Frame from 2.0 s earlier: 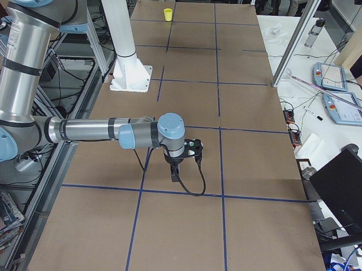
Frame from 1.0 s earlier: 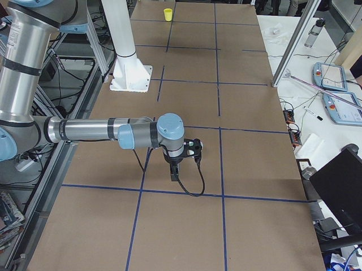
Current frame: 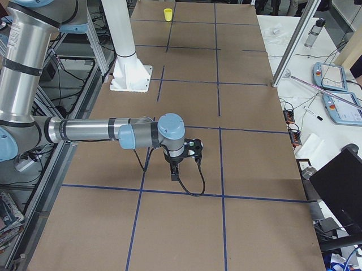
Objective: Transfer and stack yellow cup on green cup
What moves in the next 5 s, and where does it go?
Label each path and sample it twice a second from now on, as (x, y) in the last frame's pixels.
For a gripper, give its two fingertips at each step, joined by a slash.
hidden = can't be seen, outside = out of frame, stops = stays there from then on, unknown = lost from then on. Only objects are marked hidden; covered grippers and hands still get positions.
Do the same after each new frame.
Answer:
robot's left gripper: outside outside outside outside/(197, 3) (192, 7)/(197, 13) (190, 13)/(197, 18) (183, 13)/(192, 17) (174, 11)/(183, 12) (167, 12)/(177, 12) (165, 14)/(174, 13) (163, 14)/(172, 13)
robot's right gripper: (176, 158)/(176, 177) (176, 158)/(176, 176) (176, 156)/(177, 175) (175, 151)/(176, 170) (175, 149)/(176, 168) (175, 146)/(177, 165) (175, 145)/(178, 164) (175, 146)/(178, 165) stops

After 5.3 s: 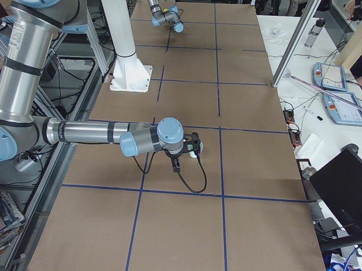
yellow cup: (168, 15) hidden hidden hidden hidden hidden (214, 15) (218, 19) (221, 27) (211, 37) (203, 45)
robot's left gripper: (163, 14)/(171, 13) (163, 14)/(171, 13) (162, 8)/(169, 8) (168, 0)/(174, 1) (179, 3)/(185, 5) (196, 7)/(202, 10) (209, 14)/(214, 18) (218, 20)/(222, 25) (222, 29)/(223, 35) (215, 41)/(212, 46) (204, 51)/(199, 55)
robot's right gripper: (174, 148)/(177, 167) (174, 148)/(177, 166) (174, 145)/(177, 164) (176, 143)/(179, 161) (176, 142)/(180, 160) (176, 142)/(180, 160) (178, 140)/(182, 158) (181, 137)/(186, 155) (195, 126)/(196, 143) (208, 106)/(208, 121) (213, 83)/(212, 97)

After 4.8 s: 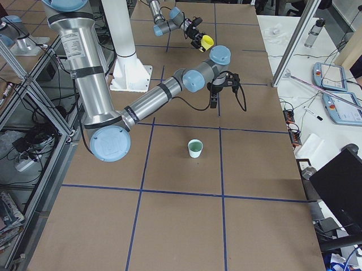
yellow cup: (206, 42) (199, 49) (191, 56) (190, 56) (189, 56) (188, 56) (188, 56) (187, 56) (187, 56) (186, 57) (187, 59)
robot's left gripper: (209, 47)/(204, 51) (199, 54)/(193, 59) (194, 59)/(187, 63) (194, 60)/(187, 64) (193, 60)/(186, 64) (193, 59)/(186, 63) (192, 59)/(185, 63) stops
robot's right gripper: (212, 93)/(212, 107) (210, 74)/(208, 87) (201, 59)/(197, 71) (195, 53)/(192, 65) (190, 53)/(187, 64) (189, 54)/(187, 65) (189, 55)/(187, 64) (188, 56)/(186, 63) (187, 56)/(186, 63) (186, 60)/(186, 60) (187, 60)/(187, 60)

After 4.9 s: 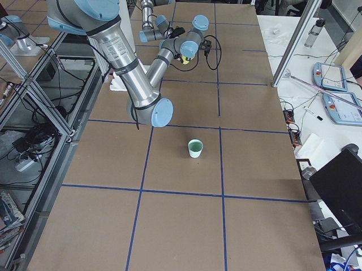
yellow cup: (186, 57) (195, 73) (205, 89) (211, 104) (206, 119) (201, 134) (198, 143) (196, 146) stops
robot's left gripper: (192, 57)/(183, 63) (192, 57)/(182, 63) (192, 57)/(183, 63) (193, 57)/(183, 63) (193, 57)/(183, 62) (193, 57)/(183, 63) (192, 57)/(183, 63) (192, 57)/(183, 62) (197, 53)/(188, 59) (205, 51)/(198, 58) (215, 46)/(209, 55)
robot's right gripper: (186, 60)/(186, 60) (191, 63)/(191, 63) (206, 77)/(206, 78) (207, 110)/(207, 111) (198, 134)/(198, 135) (195, 142)/(194, 142) (194, 144)/(194, 145) (197, 140)/(192, 146) (200, 126)/(191, 139) (204, 135)/(197, 150) (203, 144)/(197, 161)

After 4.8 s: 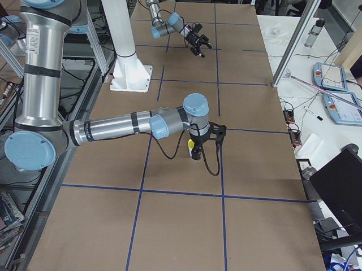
robot's left gripper: (211, 49)/(204, 57) (220, 41)/(215, 50) (224, 25)/(221, 33) (223, 9)/(220, 16) outside outside outside outside stops
robot's right gripper: (203, 142)/(198, 158) (202, 145)/(197, 162) (202, 146)/(197, 164) (201, 152)/(198, 170) (199, 156)/(198, 174) (198, 155)/(198, 173) (197, 154)/(198, 172) (197, 154)/(198, 172) (197, 154)/(198, 173) (197, 156)/(198, 174) (196, 158)/(196, 176)

